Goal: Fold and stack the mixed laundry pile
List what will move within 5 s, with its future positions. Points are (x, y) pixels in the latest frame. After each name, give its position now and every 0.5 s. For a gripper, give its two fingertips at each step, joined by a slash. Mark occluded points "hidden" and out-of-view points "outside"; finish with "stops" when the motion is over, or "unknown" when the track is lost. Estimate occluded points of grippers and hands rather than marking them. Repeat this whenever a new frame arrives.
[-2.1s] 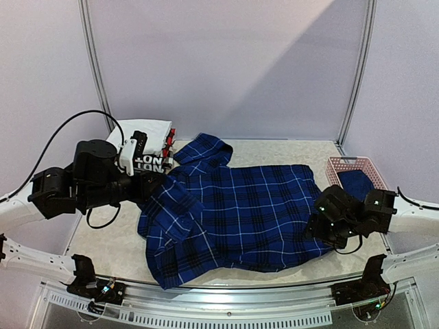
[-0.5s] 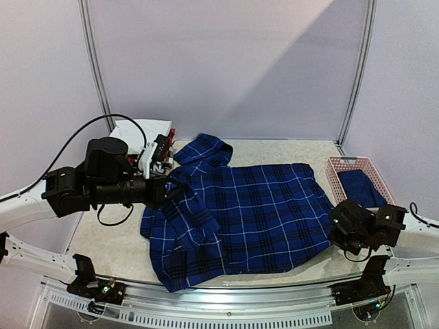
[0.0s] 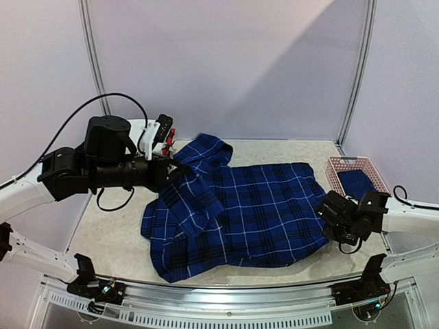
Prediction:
blue plaid shirt: (228, 211) (225, 202) (230, 204) (230, 204) (230, 204) (230, 204) (230, 204) (231, 201) (232, 202) stops
robot's left gripper: (188, 170)/(188, 170) (177, 141)/(177, 141) (180, 155)/(180, 155) (180, 164)/(180, 164) (179, 167)/(179, 167) (178, 167)/(178, 167) (178, 168)/(178, 168) (154, 143)/(154, 143) (152, 144)/(152, 144) (164, 148)/(164, 148) (183, 159)/(183, 159)
robot's right gripper: (335, 231)/(335, 231) (329, 203)/(329, 203) (302, 188)/(318, 191) (315, 193)/(333, 197) (316, 211)/(328, 215) (318, 214)/(324, 216) (324, 216)/(324, 216) (346, 193)/(346, 193) (350, 195)/(351, 195) (339, 199)/(340, 199) (325, 191)/(325, 191)

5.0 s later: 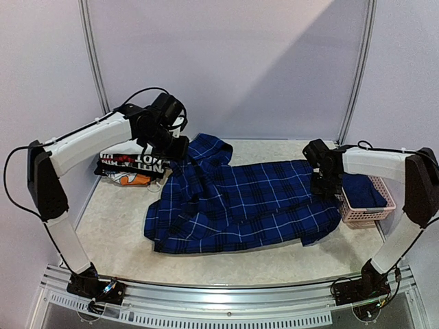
blue plaid shirt: (235, 204) (235, 204) (235, 204) (235, 204) (233, 207) (230, 211) (229, 213) stops
robot's left gripper: (183, 158)/(183, 158) (155, 167)/(182, 171) (149, 217)/(164, 220) (162, 237)/(171, 238) (164, 241)/(173, 242) (157, 238)/(157, 238) (127, 235)/(143, 236) (164, 219)/(174, 220) (152, 237)/(160, 237) stops
robot's right gripper: (325, 191)/(325, 191) (316, 193)/(324, 193) (297, 180)/(319, 180) (280, 191)/(302, 190) (278, 194)/(300, 193) (279, 197)/(300, 196) (273, 204)/(295, 203) (211, 188)/(227, 193) (181, 197)/(194, 208) (183, 196)/(193, 208) (186, 191)/(191, 198)

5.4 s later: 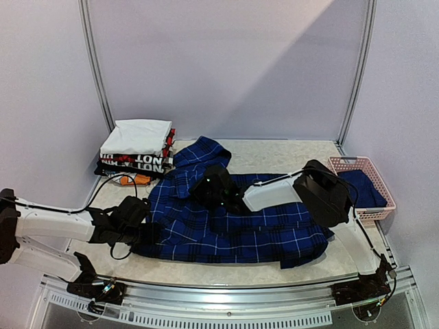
robot's left gripper: (153, 237)/(159, 237) (149, 238)/(155, 238) (144, 234)/(151, 234) (144, 236)/(151, 236) stops
robot's right gripper: (191, 190)/(191, 190) (191, 185)/(191, 185) (186, 176)/(190, 179) (189, 183)/(198, 187) (184, 173)/(200, 173) (179, 192)/(194, 185) (186, 197)/(198, 190) (192, 203)/(202, 197) (181, 195)/(193, 189) (182, 198)/(193, 193) (179, 199)/(191, 193)

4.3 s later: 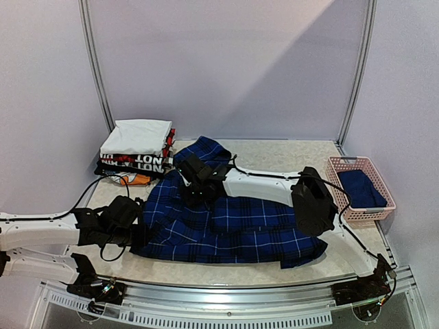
robot's right gripper: (183, 195)/(194, 190) (179, 200)/(191, 193) (185, 201)/(194, 197) (183, 203)/(193, 198) (189, 200)/(193, 198) (193, 197)/(193, 197) (196, 176)/(197, 176) (217, 184)/(219, 183) (256, 209)/(257, 209) (276, 221)/(288, 226) (274, 201)/(292, 211)

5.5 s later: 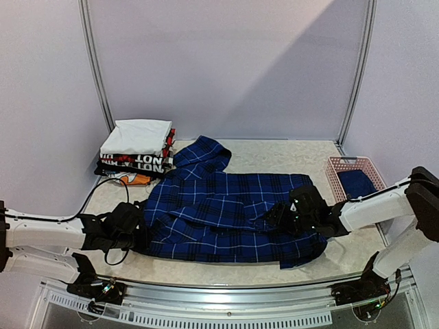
blue plaid shirt: (228, 213) (228, 213) (228, 213) (228, 213) (228, 213) (228, 213) (228, 213) (228, 213) (229, 215) (229, 227) (230, 236)
robot's left gripper: (146, 238)/(152, 238) (146, 238)/(152, 238) (145, 239)/(151, 238) (144, 238)/(150, 238) (142, 237)/(147, 236) (144, 227)/(151, 226) (170, 220)/(177, 220) (181, 230)/(187, 231) (182, 233)/(188, 234) (184, 259)/(190, 261) (166, 227)/(185, 234)
robot's right gripper: (264, 216)/(279, 225) (267, 217)/(272, 220) (273, 199)/(274, 199) (300, 193)/(300, 193) (311, 225)/(311, 225) (311, 239)/(318, 240) (305, 217)/(320, 220) (286, 225)/(295, 225) (285, 234)/(293, 234) (299, 253)/(310, 253) (301, 232)/(316, 233)

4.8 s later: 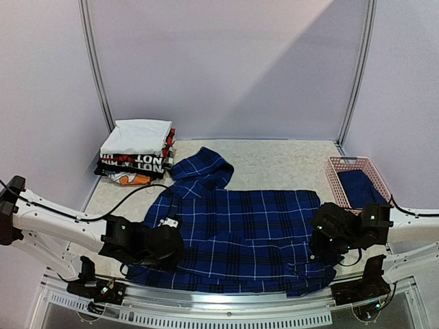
robot's left gripper: (169, 253)/(182, 258) (156, 197)/(175, 202) (159, 187)/(172, 190) (161, 188)/(171, 190) (168, 188)/(173, 189) (171, 189)/(171, 189) (171, 190)/(171, 190) (171, 190)/(171, 190) (171, 190)/(171, 190) (170, 181)/(170, 181) (167, 180)/(167, 180)
robot's right gripper: (309, 244)/(321, 245) (287, 222)/(304, 222) (280, 210)/(303, 212) (283, 205)/(307, 207) (287, 204)/(311, 206) (294, 187)/(314, 191) (298, 187)/(315, 189) (298, 191)/(312, 193) (301, 191)/(307, 192) (305, 191)/(306, 191) (309, 186)/(310, 186)

